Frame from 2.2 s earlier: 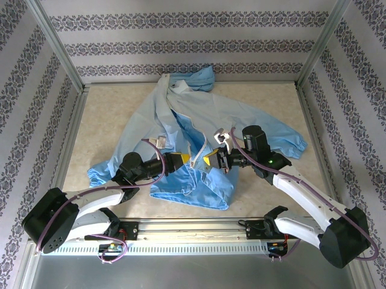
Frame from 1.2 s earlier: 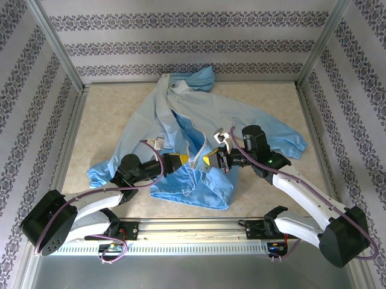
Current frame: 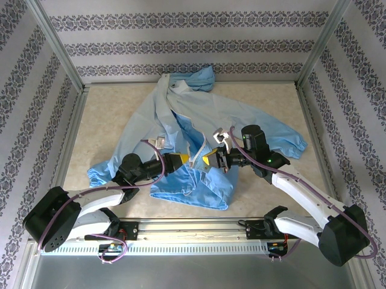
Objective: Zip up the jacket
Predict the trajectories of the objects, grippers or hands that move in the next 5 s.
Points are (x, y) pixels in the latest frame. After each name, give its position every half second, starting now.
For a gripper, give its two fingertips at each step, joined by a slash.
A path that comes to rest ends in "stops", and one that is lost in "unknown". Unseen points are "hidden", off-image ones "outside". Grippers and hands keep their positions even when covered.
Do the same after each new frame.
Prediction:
robot's left gripper: (187, 156)/(187, 156) (187, 157)/(187, 157) (186, 158)/(186, 158) (187, 159)/(187, 159) (184, 161)/(184, 161) (186, 164)/(186, 164) (188, 165)/(188, 165) (187, 169)/(187, 169) stops
robot's right gripper: (203, 158)/(203, 158) (203, 157)/(203, 157) (204, 156)/(204, 156) (204, 154)/(204, 154) (204, 155)/(204, 155) (203, 156)/(203, 156) (203, 156)/(203, 155) (203, 155)/(210, 151) (206, 161)/(213, 156) (189, 182)/(196, 173) (187, 181)/(192, 174)

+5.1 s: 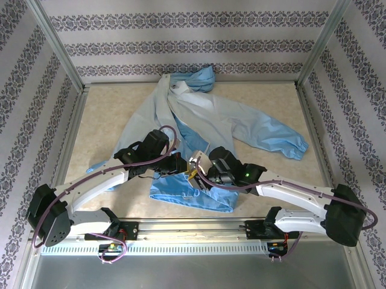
robot's left gripper: (188, 169)/(188, 169) (187, 169)/(187, 169) (187, 169)/(187, 169) (187, 170)/(187, 170) (187, 170)/(187, 170) (187, 170)/(187, 170) (186, 172)/(186, 172) (186, 172)/(186, 172) (182, 172)/(188, 171) (186, 173)/(186, 173) (180, 175)/(180, 175)
robot's right gripper: (189, 179)/(192, 174) (189, 179)/(193, 172) (188, 181)/(192, 174) (192, 177)/(196, 170) (188, 182)/(193, 172) (189, 177)/(193, 170) (190, 176)/(194, 170) (189, 177)/(192, 173) (188, 175)/(188, 175) (189, 174)/(189, 174) (186, 163)/(186, 163)

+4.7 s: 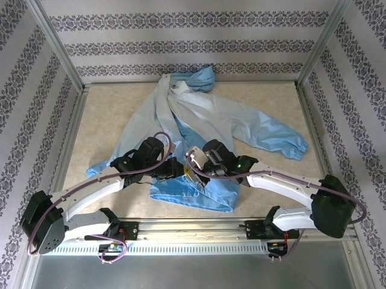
robot's left gripper: (185, 173)/(185, 173) (176, 178)/(176, 178) (167, 186)/(167, 186) (154, 177)/(154, 177) (148, 162)/(148, 162) (146, 160)/(146, 160) (131, 151)/(131, 151) (117, 138)/(117, 138) (114, 134)/(114, 134) (119, 144)/(119, 144) (114, 143)/(114, 143)
robot's right gripper: (189, 172)/(189, 172) (185, 163)/(185, 163) (188, 150)/(189, 150) (194, 127)/(194, 127) (205, 109)/(205, 109) (218, 96)/(218, 96) (226, 87)/(226, 87) (222, 76)/(222, 76) (220, 75)/(220, 75) (227, 86)/(227, 86) (236, 83)/(236, 83)

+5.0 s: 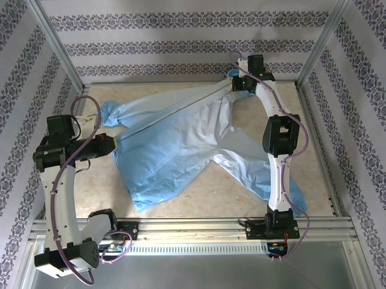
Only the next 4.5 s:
robot's left gripper: (114, 143)/(114, 143) (109, 139)/(109, 139) (99, 148)/(109, 144) (83, 135)/(106, 130) (92, 136)/(113, 133) (98, 142)/(119, 139) (111, 140)/(131, 139) (113, 134)/(133, 133) stops
robot's right gripper: (236, 83)/(236, 83) (239, 83)/(239, 83) (254, 81)/(264, 81) (257, 92)/(275, 92) (255, 119)/(278, 120) (248, 127)/(270, 126) (252, 122)/(273, 121) (249, 130)/(270, 129) stops

